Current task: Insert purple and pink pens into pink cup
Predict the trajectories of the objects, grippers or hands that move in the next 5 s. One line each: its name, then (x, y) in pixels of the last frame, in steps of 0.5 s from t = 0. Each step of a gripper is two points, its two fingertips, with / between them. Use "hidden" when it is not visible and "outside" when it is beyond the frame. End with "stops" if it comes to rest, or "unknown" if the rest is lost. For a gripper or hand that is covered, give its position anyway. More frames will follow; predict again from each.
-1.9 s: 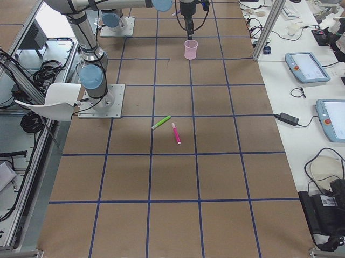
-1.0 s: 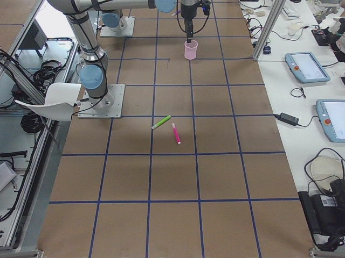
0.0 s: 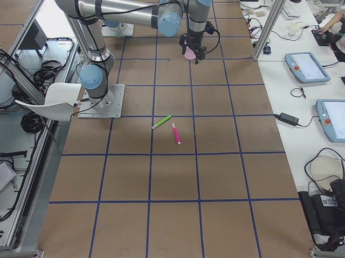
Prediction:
pink pen: (176, 133) (176, 133) (176, 133) (176, 133) (176, 133) (177, 133) (177, 133) (178, 132) (183, 116) (189, 91) (195, 66)
purple pen: hidden hidden (177, 12) (177, 12) (177, 12) (177, 12) (177, 12) (177, 12) (179, 10) (181, 6) (183, 3)
robot's left gripper: outside outside outside outside outside/(184, 4) (178, 4)/(183, 8) (178, 7)/(183, 11) (178, 9)/(182, 12) (180, 10)/(181, 11) (185, 6)/(186, 7) (188, 1)/(189, 2)
robot's right gripper: (184, 54)/(196, 63) (184, 86)/(201, 91) (181, 109)/(198, 110) (173, 131)/(188, 127) (174, 139)/(188, 134) (175, 141)/(188, 136) (178, 141)/(185, 138) (180, 140)/(183, 139) (186, 130)/(189, 130) (194, 100)/(197, 100) (195, 71)/(198, 71)

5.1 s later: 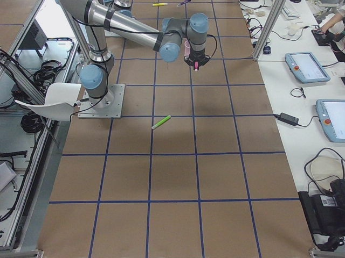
pink pen: (196, 63) (194, 55) (193, 47) (192, 43) (192, 46) (191, 48) stops
purple pen: (183, 3) hidden hidden (188, 1) (189, 1) (189, 2) (194, 3) (202, 5) hidden hidden (199, 32)
robot's left gripper: (188, 1)/(189, 2) outside/(190, 0) outside outside outside outside outside/(200, 0) (204, 4)/(205, 5) (205, 12)/(206, 13) (203, 21)/(204, 22) (203, 27)/(204, 28)
robot's right gripper: (195, 68)/(198, 68) (192, 52)/(195, 52) (193, 45)/(195, 44) (193, 43)/(195, 41) (192, 44)/(194, 43) (190, 45)/(193, 44) (188, 44)/(199, 39) (194, 41)/(208, 37) (191, 43)/(205, 42) (189, 38)/(200, 44) (187, 36)/(190, 46)

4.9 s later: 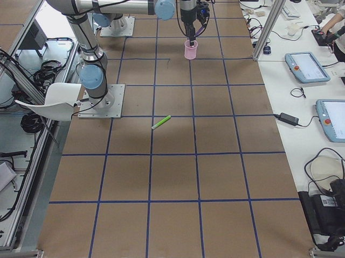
purple pen: (199, 31) (196, 36) (194, 40) (192, 44) stops
robot's left gripper: (203, 26)/(205, 27) (202, 30)/(203, 31) (200, 32)/(201, 33) (198, 32)/(201, 34) (196, 27)/(201, 33) (196, 17)/(200, 23) (192, 2)/(195, 9) outside/(188, 1) outside outside outside
robot's right gripper: (188, 36)/(192, 45) (184, 36)/(184, 46) stops

